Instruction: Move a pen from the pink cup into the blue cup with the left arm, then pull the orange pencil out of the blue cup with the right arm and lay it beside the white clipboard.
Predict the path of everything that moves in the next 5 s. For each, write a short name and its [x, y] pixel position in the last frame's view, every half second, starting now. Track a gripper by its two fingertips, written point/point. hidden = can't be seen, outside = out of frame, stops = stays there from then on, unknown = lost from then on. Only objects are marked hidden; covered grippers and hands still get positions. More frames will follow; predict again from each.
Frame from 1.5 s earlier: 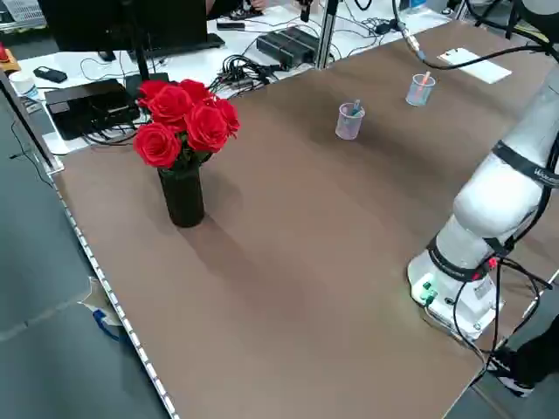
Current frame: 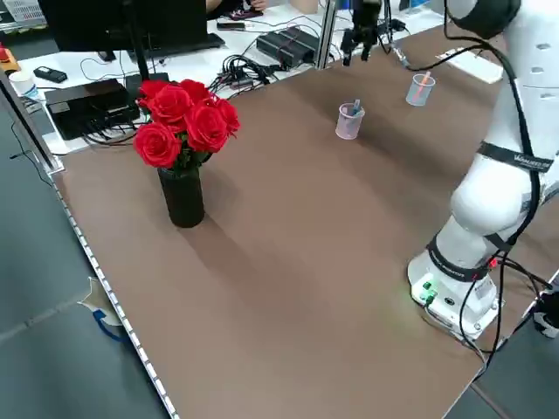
left gripper: [346, 65]/[365, 61] [348, 80]/[363, 77] [350, 94]/[362, 93] [351, 103]/[361, 102] [351, 103]/[360, 102] [352, 103]/[359, 102] stops

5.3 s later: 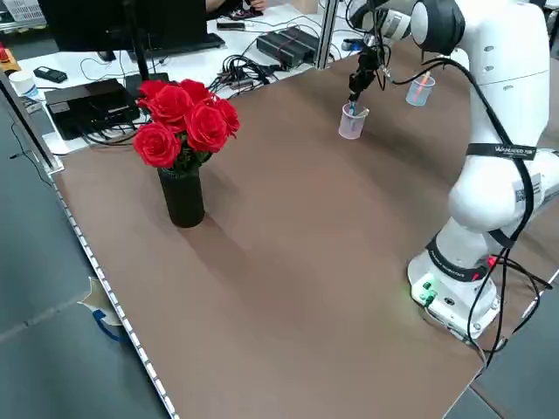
blue pen: [351, 113] [373, 89] [394, 65] [418, 54] [437, 54] [431, 62] [426, 70] [423, 77] [419, 84] [417, 89] [417, 89]
left gripper: [351, 100]/[355, 100] [372, 75]/[376, 75] [393, 49]/[397, 49] [417, 39]/[421, 39] [437, 41]/[440, 41] [432, 47]/[436, 47] [428, 54]/[431, 54] [420, 52]/[424, 51] [413, 49]/[417, 48] [400, 44]/[405, 43] [365, 30]/[377, 31]

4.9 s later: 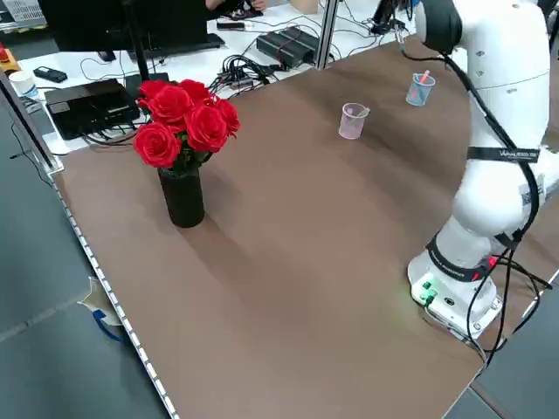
orange pencil: [421, 85] [421, 85] [421, 85] [421, 85] [421, 85] [421, 85] [421, 85] [421, 85] [424, 76] [428, 67] [437, 55]
left gripper: [370, 32]/[382, 33] [343, 22]/[359, 22] [315, 11]/[336, 10] [307, 12]/[330, 8] [311, 20]/[337, 13] [310, 22]/[337, 14] stops
right gripper: outside outside [428, 62]/[435, 65] [427, 66]/[434, 70] [425, 73]/[433, 77] [425, 74]/[432, 78] [426, 74]/[431, 76] [426, 73]/[430, 75] [430, 63]/[433, 64] [434, 52]/[437, 54] [442, 40]/[446, 41]

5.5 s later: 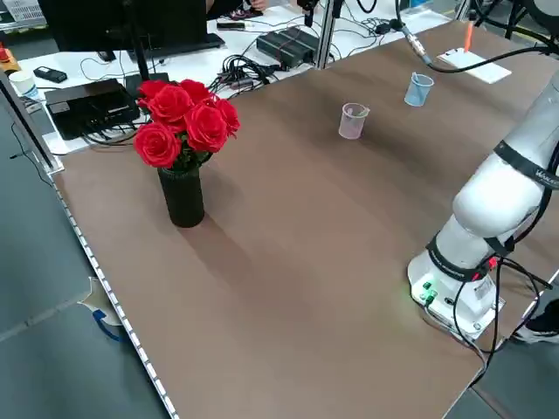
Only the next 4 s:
orange pencil: [469, 36] [468, 55] [466, 68] [459, 71] [453, 74] stops
left gripper: [308, 26]/[336, 18] [309, 27]/[337, 19] [309, 27]/[337, 19] [309, 28]/[337, 20] [308, 28]/[336, 20] [308, 28]/[336, 20] [308, 28]/[336, 20] [308, 24]/[335, 17] [306, 15]/[332, 9]
right gripper: [470, 21]/[474, 22] [468, 42]/[472, 42] [462, 56]/[466, 56] [451, 62]/[455, 62] [440, 67]/[443, 67] outside outside outside outside

